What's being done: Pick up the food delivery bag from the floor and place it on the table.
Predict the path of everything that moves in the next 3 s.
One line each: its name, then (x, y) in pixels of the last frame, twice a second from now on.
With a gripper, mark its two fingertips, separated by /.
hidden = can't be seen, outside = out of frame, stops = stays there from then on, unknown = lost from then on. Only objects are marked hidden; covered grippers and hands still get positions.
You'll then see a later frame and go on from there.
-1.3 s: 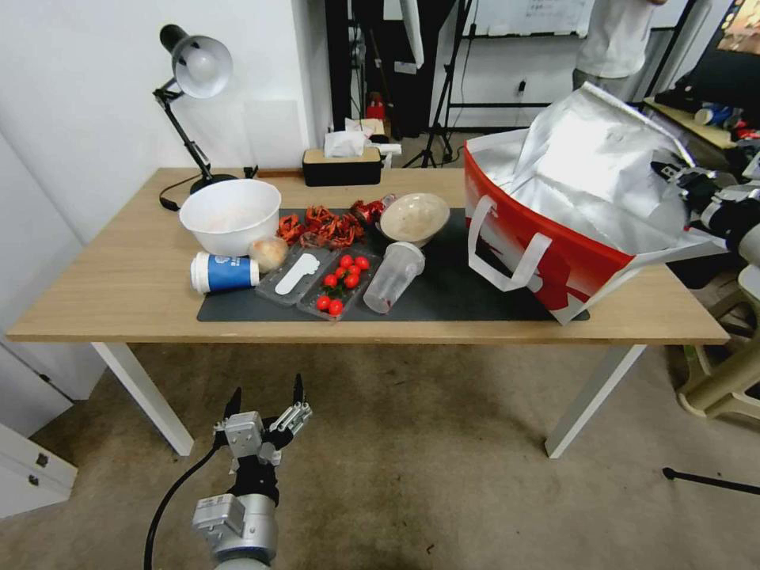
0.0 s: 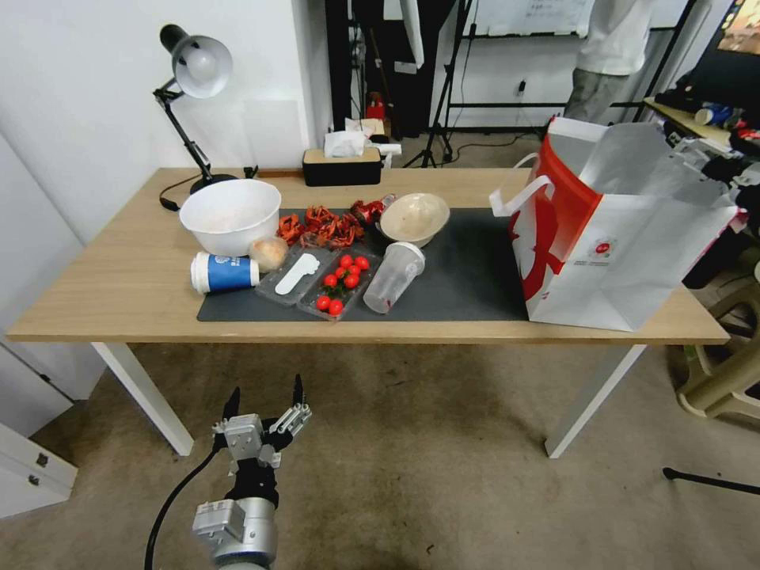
robot's left gripper: (241, 388)/(299, 375) (235, 382)/(294, 369) (232, 375)/(292, 363) (237, 377)/(297, 367) (242, 381)/(302, 371) stops
robot's right gripper: (733, 137)/(670, 122) (710, 128)/(650, 115) (659, 163)/(591, 163) (638, 271)/(563, 279) (587, 354)/(524, 354) (571, 358)/(511, 360) (569, 356)/(510, 357)

